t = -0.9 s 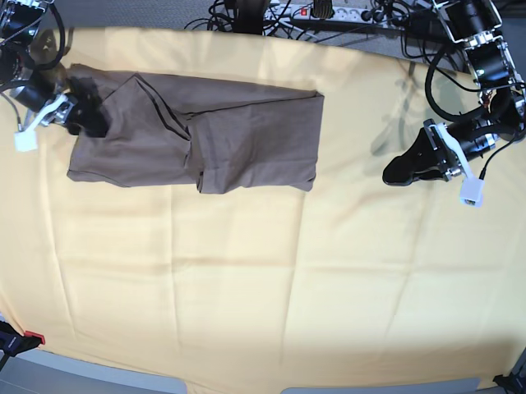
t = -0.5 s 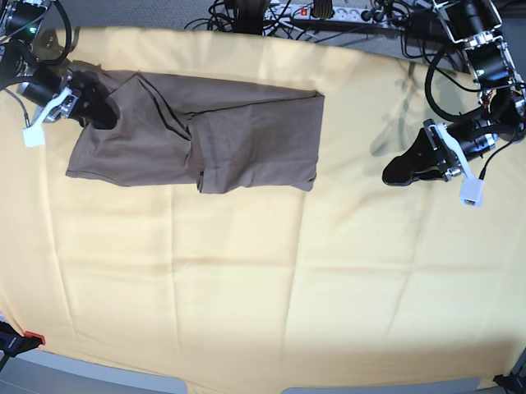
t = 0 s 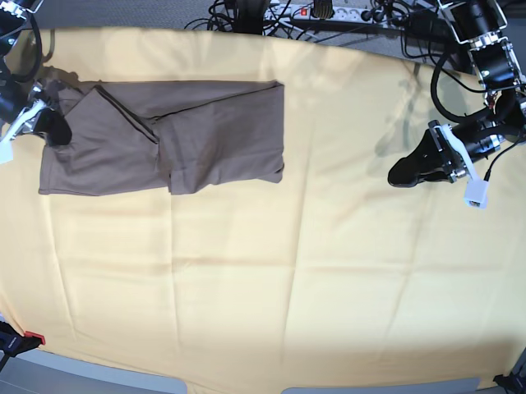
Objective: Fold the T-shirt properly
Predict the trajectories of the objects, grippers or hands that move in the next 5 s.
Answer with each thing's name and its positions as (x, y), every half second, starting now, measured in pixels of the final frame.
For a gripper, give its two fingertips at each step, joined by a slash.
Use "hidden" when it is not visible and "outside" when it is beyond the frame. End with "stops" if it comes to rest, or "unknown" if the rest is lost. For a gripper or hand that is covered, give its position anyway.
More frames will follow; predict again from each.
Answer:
brown T-shirt: (162, 137) (184, 139) (205, 140) (223, 142) (227, 143) (231, 145) (232, 145) (236, 149) (257, 140) (253, 137) (251, 137)
robot's left gripper: (393, 182)/(393, 182) (392, 182)/(392, 182) (392, 181)/(392, 181) (391, 181)/(391, 181) (391, 180)/(391, 180) (391, 180)/(391, 180) (389, 169)/(389, 169) (389, 170)/(389, 169) (389, 170)/(389, 170) (390, 170)/(390, 170) (280, 98)/(280, 98)
robot's right gripper: (66, 144)/(64, 145) (116, 150)/(114, 153) (237, 142)/(235, 145) (299, 122)/(271, 169) (246, 138)/(211, 180) (250, 139)/(216, 180) (245, 158)/(237, 169) (298, 127)/(295, 131) (350, 74)/(348, 80) (330, 130)/(311, 172) (216, 199)/(215, 200)

